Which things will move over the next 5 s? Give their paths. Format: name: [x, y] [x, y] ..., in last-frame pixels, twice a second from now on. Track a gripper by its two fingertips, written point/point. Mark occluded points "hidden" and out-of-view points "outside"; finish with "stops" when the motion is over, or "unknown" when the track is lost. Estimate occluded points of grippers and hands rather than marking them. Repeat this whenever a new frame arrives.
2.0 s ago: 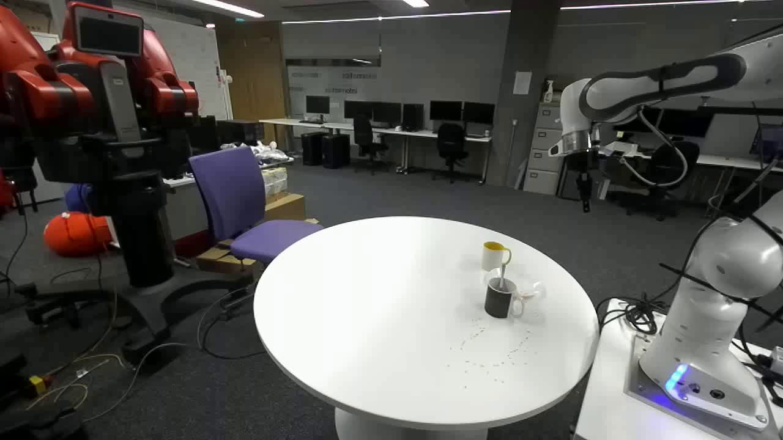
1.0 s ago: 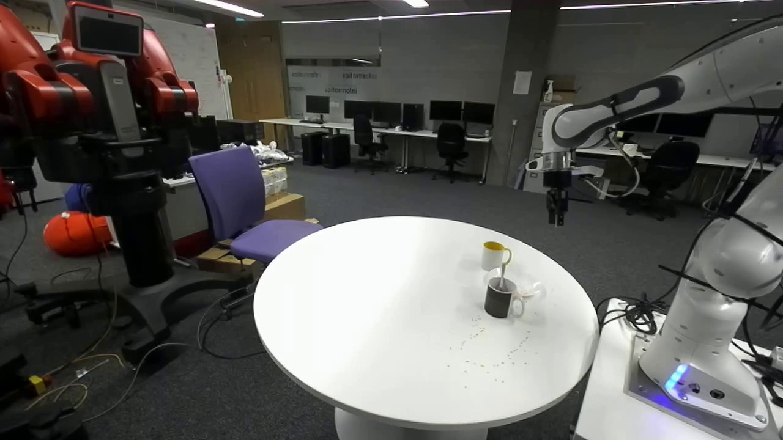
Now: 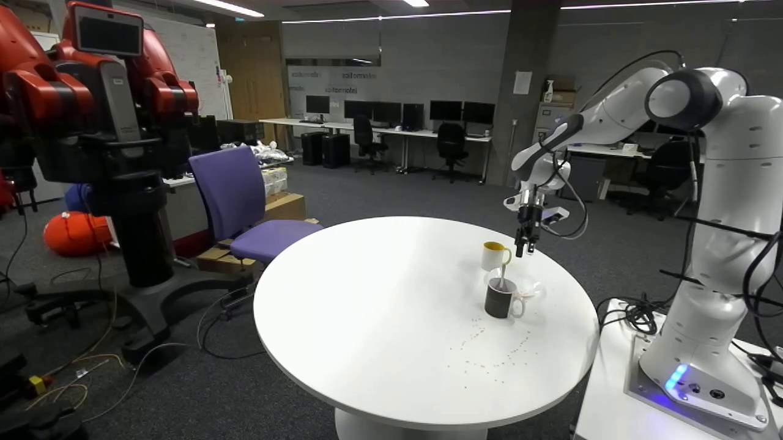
gripper: [519, 257]/[529, 255] [504, 265]/[511, 263] [499, 265]/[503, 264] [501, 263]/[505, 261] [509, 267]/[509, 265] [512, 267]/[510, 267] [504, 269]/[501, 269] [502, 276]/[500, 275] [502, 276]/[500, 275] [502, 270]/[500, 269] [509, 273]/[507, 272]

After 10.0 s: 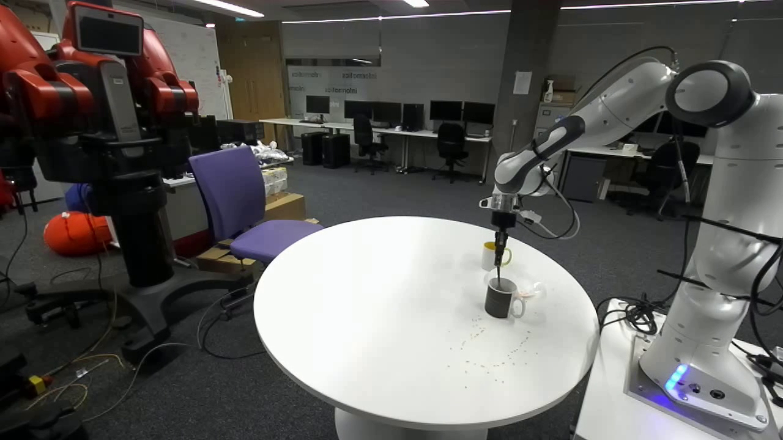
dark mug: [502, 298] [503, 298] [503, 298] [504, 298] [504, 298] [503, 298] [497, 295] [485, 291] [474, 287] [461, 282] [453, 280]
metal spoon: [499, 277] [503, 274] [507, 271] [508, 270] [504, 273] [498, 277] [490, 276] [480, 268] [468, 264] [454, 266] [448, 262]
gripper: [497, 265]/[497, 266] [499, 265]/[499, 265] [503, 261]/[503, 262] [504, 256]/[504, 256] [501, 262]/[501, 262] [495, 265]/[495, 265] [491, 265]/[491, 266] [480, 257]/[480, 257] [466, 254]/[466, 254] [452, 254]/[452, 254] [448, 249]/[448, 250]

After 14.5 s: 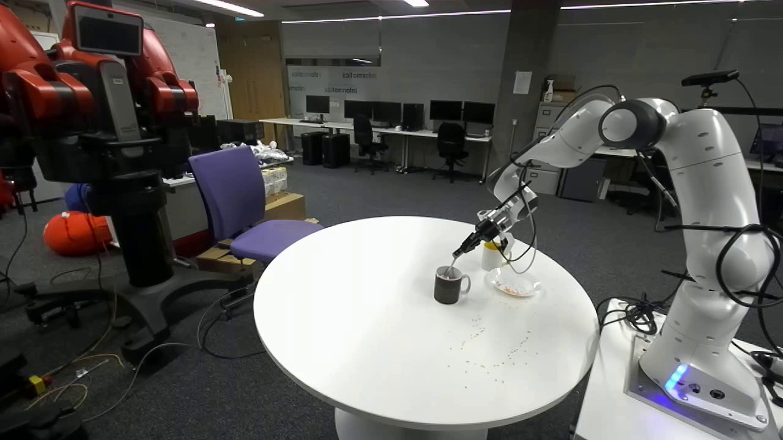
metal spoon: [449, 269] [448, 269] [448, 269] [449, 268] [450, 268] [451, 267] [448, 263] [448, 259] [451, 255] [451, 251] [451, 247]
gripper: [455, 258]/[455, 258] [454, 259]/[454, 258] [455, 260]/[455, 259] [456, 257]/[456, 257] [456, 259]/[456, 259] [457, 258]/[457, 258] [454, 254]/[454, 254] [455, 250]/[455, 249] [457, 248]/[457, 247] [456, 243]/[457, 242] [458, 239]/[458, 238]

